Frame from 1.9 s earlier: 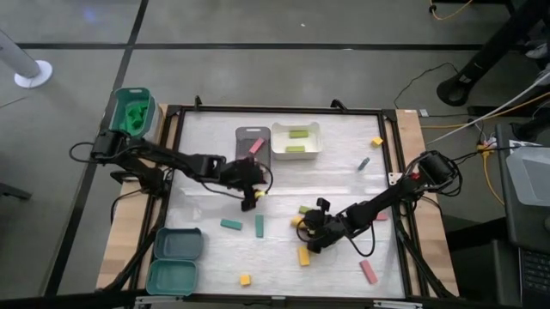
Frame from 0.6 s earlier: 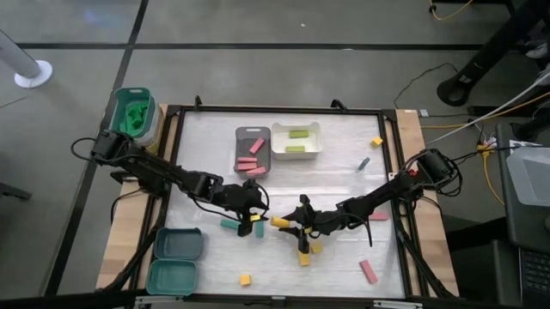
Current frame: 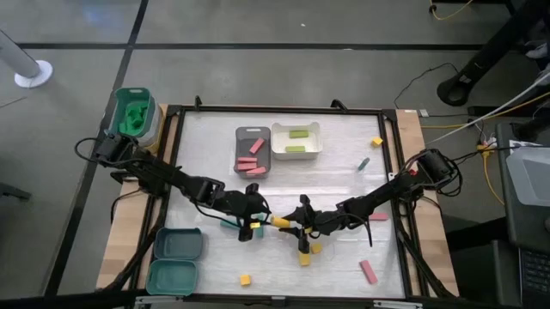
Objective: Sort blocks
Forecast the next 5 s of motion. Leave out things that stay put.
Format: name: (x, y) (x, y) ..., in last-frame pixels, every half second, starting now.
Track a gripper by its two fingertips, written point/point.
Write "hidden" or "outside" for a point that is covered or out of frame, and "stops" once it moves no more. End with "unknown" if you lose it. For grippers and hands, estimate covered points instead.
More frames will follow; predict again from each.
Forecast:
yellow cylinder block: (280, 222) (281, 224) (282, 224) (282, 226) (280, 225) (277, 224) (274, 222) (255, 222) (217, 233) (182, 245) hidden
robot's left gripper: (271, 214)/(271, 223) (273, 220)/(271, 233) (274, 219)/(272, 232) (274, 218)/(272, 231) (277, 218)/(275, 232) (278, 218)/(277, 228) (277, 220)/(276, 227) (262, 216)/(262, 223) (213, 231)/(213, 237) (179, 240)/(183, 245) (179, 241)/(185, 249)
robot's right gripper: (280, 229)/(280, 220) (281, 229)/(281, 221) (281, 229)/(282, 221) (282, 232)/(282, 224) (278, 230)/(278, 222) (275, 230)/(276, 222) (276, 234)/(275, 225) (277, 236)/(276, 227) (286, 238)/(285, 230) (308, 198)/(309, 190) (341, 154)/(346, 148)

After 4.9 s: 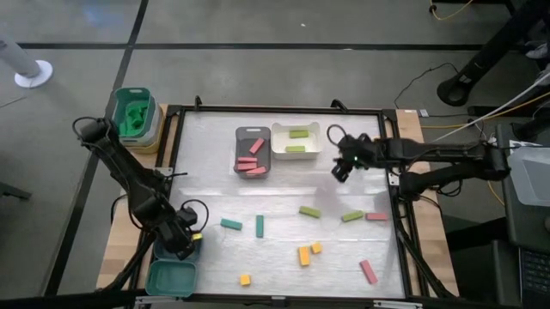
robot's left gripper: (179, 241)/(185, 249) (180, 240)/(186, 249) (184, 238)/(189, 246) (186, 236)/(191, 245) stops
robot's right gripper: (335, 159)/(340, 153) (360, 133)/(368, 130) (372, 139)/(378, 135) (371, 135)/(379, 133) (378, 133)/(385, 130) (381, 137)/(388, 133) (379, 141)/(386, 138) (377, 143)/(384, 140) (357, 147)/(364, 143) (342, 152)/(349, 147) (337, 155)/(342, 149)

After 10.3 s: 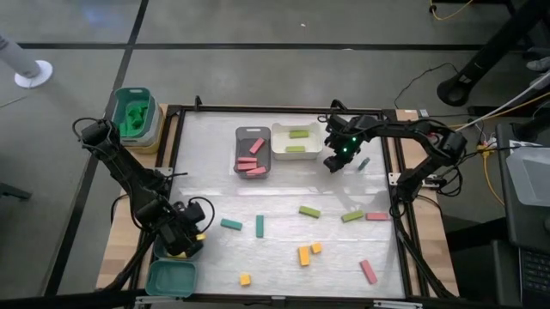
yellow cube: hidden hidden (301, 203) (273, 205) (268, 206) stops
robot's left gripper: (198, 229)/(202, 238) (218, 227)/(221, 238) (233, 217)/(236, 228) (247, 210)/(251, 218) (258, 203)/(260, 212) (260, 200)/(262, 210) (263, 201)/(264, 210) stops
robot's right gripper: (331, 172)/(335, 169) (328, 196)/(331, 192) (302, 209)/(301, 203) (269, 206)/(267, 197) stops

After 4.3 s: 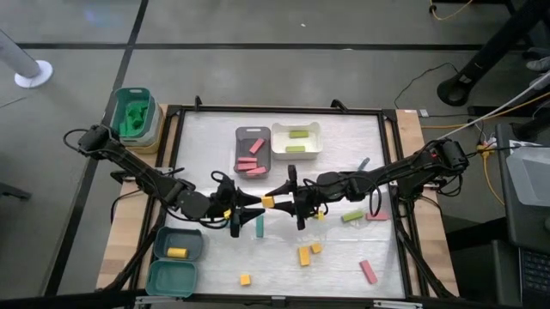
yellow cube: (267, 202) (267, 203) (267, 204) (267, 204) (263, 200) (259, 196) (233, 209) (206, 230) hidden hidden hidden
robot's left gripper: (262, 200)/(265, 209) (263, 199)/(265, 208) (265, 195)/(267, 204) (267, 200)/(268, 206) (267, 201)/(268, 208) (264, 196)/(265, 204) (233, 201)/(233, 208) (192, 231)/(195, 236) (180, 236)/(185, 241) (181, 234)/(187, 242) (187, 242)/(193, 251)
robot's right gripper: (267, 206)/(266, 197) (267, 210)/(265, 200) (267, 210)/(265, 201) (267, 210)/(265, 201) (267, 210)/(265, 197) (267, 195)/(268, 177) (284, 202)/(285, 185) (295, 218)/(294, 203) (299, 218)/(301, 204) (315, 244)/(314, 229) (317, 251)/(316, 235)

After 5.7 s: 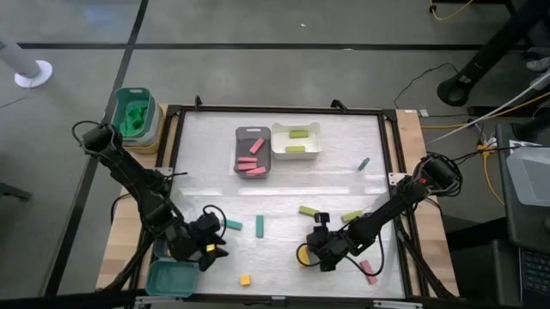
yellow cube: hidden (285, 225) (275, 208) (274, 209) (270, 209) (267, 209) (267, 209) (249, 221) (224, 239) hidden hidden
robot's left gripper: (226, 245)/(228, 254) (248, 214)/(253, 221) (262, 204)/(268, 211) (267, 203)/(272, 209) (268, 202)/(273, 209) (268, 203)/(272, 208) (269, 205)/(271, 209) (259, 212)/(262, 217) (206, 244)/(208, 250) (182, 242)/(186, 247) (181, 239)/(187, 247)
robot's right gripper: (309, 246)/(308, 238) (285, 227)/(286, 219) (276, 211)/(277, 203) (273, 212)/(274, 203) (269, 213)/(270, 204) (267, 213)/(268, 204) (267, 215)/(268, 205) (271, 217)/(273, 199) (299, 222)/(299, 206) (306, 221)/(308, 205) (308, 221)/(312, 206)

